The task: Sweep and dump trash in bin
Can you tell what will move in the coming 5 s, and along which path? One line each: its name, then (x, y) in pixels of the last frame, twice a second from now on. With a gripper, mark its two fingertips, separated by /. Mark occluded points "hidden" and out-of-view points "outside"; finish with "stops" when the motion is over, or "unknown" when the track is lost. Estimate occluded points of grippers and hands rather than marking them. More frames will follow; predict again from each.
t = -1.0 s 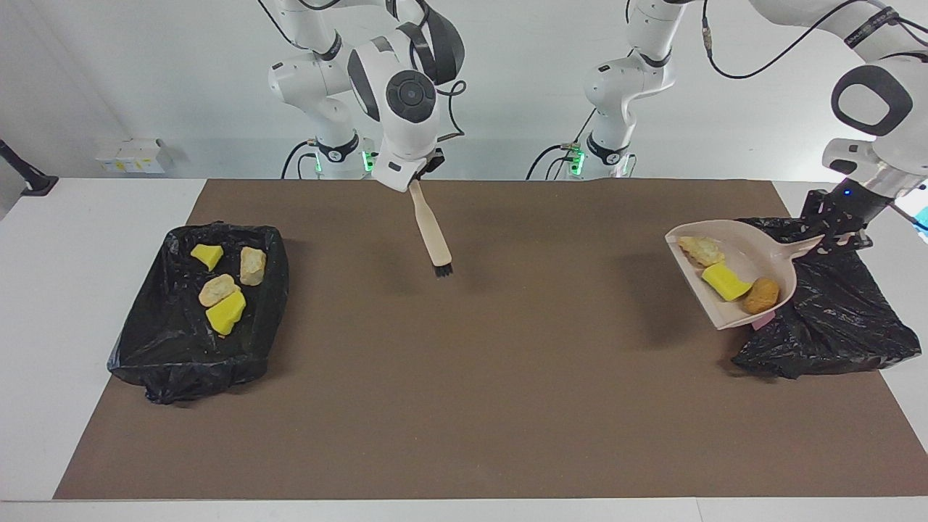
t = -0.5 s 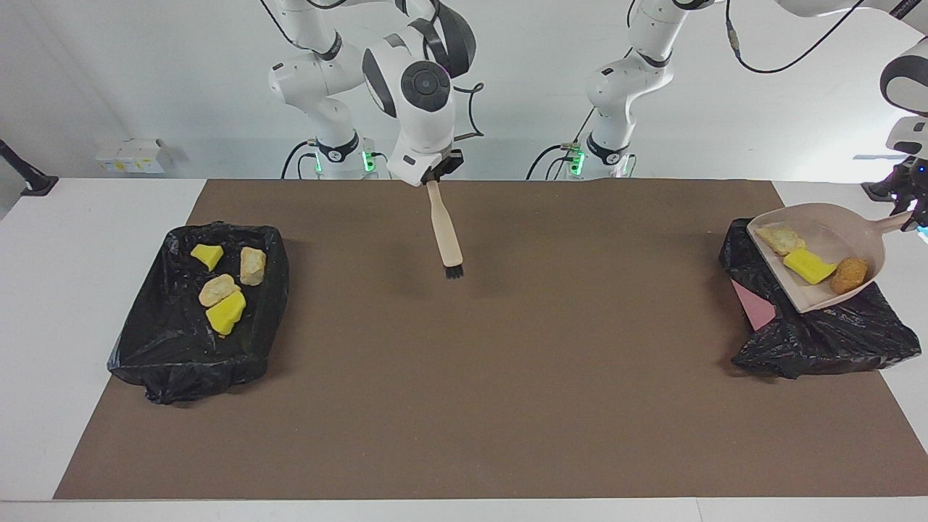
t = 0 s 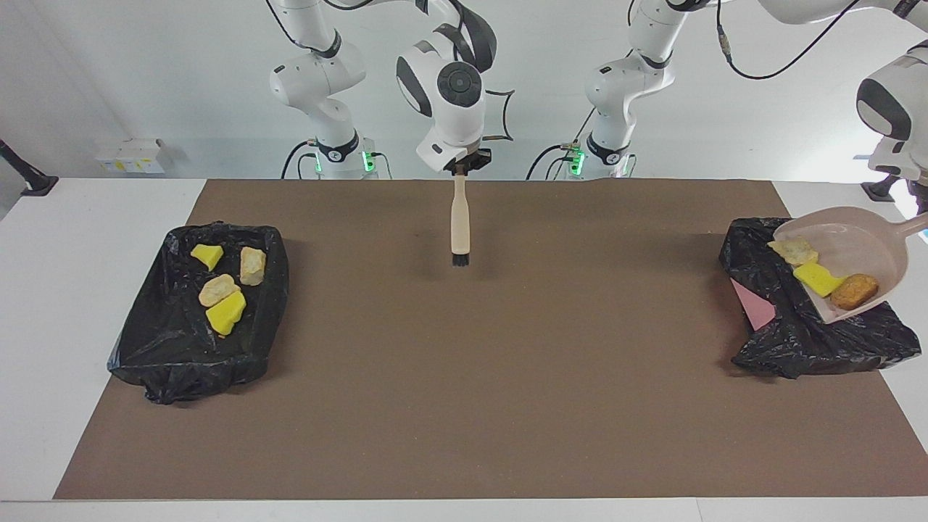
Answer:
wooden-handled brush: (460, 218) (470, 196) (478, 193) stops
beige dustpan: (847, 260) (882, 247) (844, 250) (763, 277) (687, 293) (627, 310) (560, 325) (499, 333) (490, 329) stops
yellow sponge piece: (818, 277) (789, 293) (789, 293) hidden (789, 293) stops
brown potato-like lump: (854, 290) (823, 320) stops
robot's left gripper: (927, 211)/outside outside (926, 182)/outside (820, 211)/(835, 221) (728, 227)/(743, 235) (647, 243)/(662, 249) (561, 274)/(575, 277) (495, 274)/(508, 276) (491, 275)/(516, 277) (531, 289)/(573, 288) (613, 289)/(657, 290)
robot's right gripper: (454, 173)/(465, 173) (462, 157)/(472, 157) (470, 157)/(479, 156) (473, 163)/(482, 163) (472, 165)/(484, 165) (472, 166)/(492, 165) (423, 183)/(452, 184) (339, 197)/(381, 204) (274, 172)/(323, 181) (242, 167)/(294, 175) (237, 167)/(289, 176)

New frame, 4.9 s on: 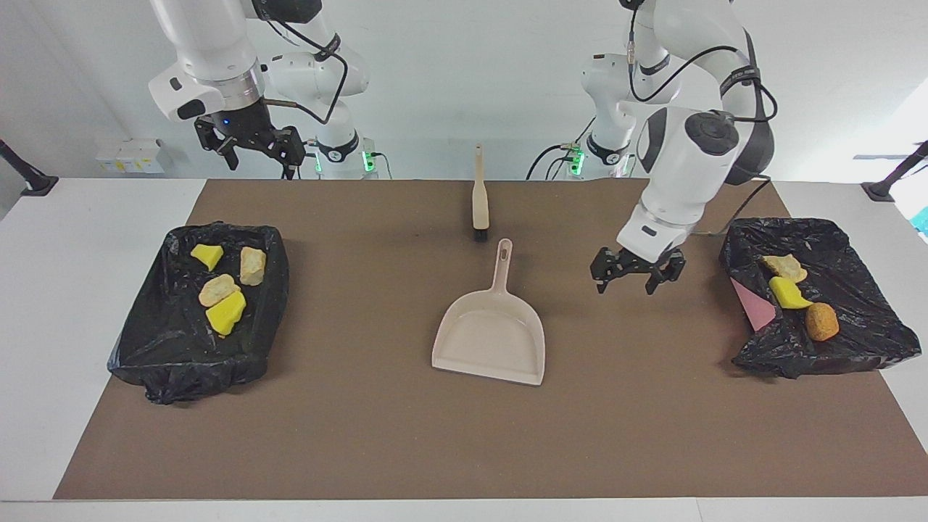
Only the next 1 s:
robot's left gripper: (600, 291)/(645, 291) (685, 265)/(732, 268) (704, 221)/(752, 224)

